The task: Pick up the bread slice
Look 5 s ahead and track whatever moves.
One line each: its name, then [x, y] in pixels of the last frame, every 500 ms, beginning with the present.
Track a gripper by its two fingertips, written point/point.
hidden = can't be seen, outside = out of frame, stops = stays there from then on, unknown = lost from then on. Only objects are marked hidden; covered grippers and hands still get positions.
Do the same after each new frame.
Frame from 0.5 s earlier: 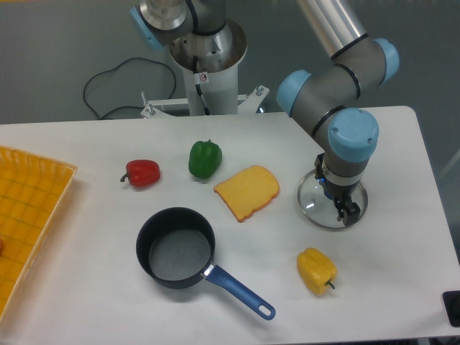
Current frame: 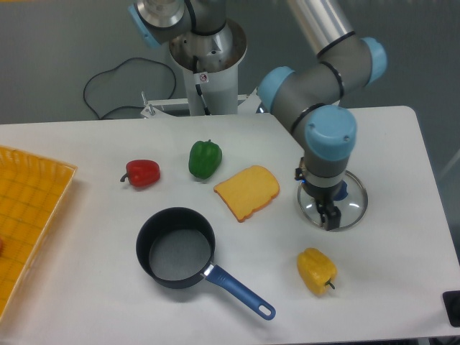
gripper: [326, 224]/[311, 189] [277, 215]/[263, 181] [258, 215]/[246, 182] [253, 217]/[244, 186] [249, 213]/[242, 182] [249, 212]/[243, 181] [247, 213]/[243, 181] [246, 213]/[242, 181] [247, 213]/[242, 181] [256, 208]/[253, 192] [255, 200]/[255, 198]

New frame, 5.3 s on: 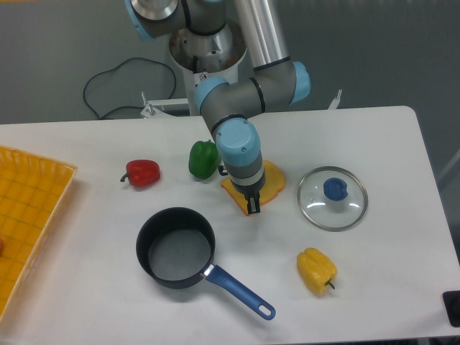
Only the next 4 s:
bread slice: [254, 186] [254, 185] [254, 185] [254, 185] [256, 186] [259, 190] [259, 186] [254, 172] [249, 162]
gripper: [256, 213]/[252, 183] [252, 206]/[247, 174] [253, 205]/[248, 174] [254, 206]/[247, 178] [253, 199]/[251, 190] [257, 198]/[257, 198] [257, 192]/[257, 192] [249, 175]/[249, 175] [244, 165]/[244, 165]

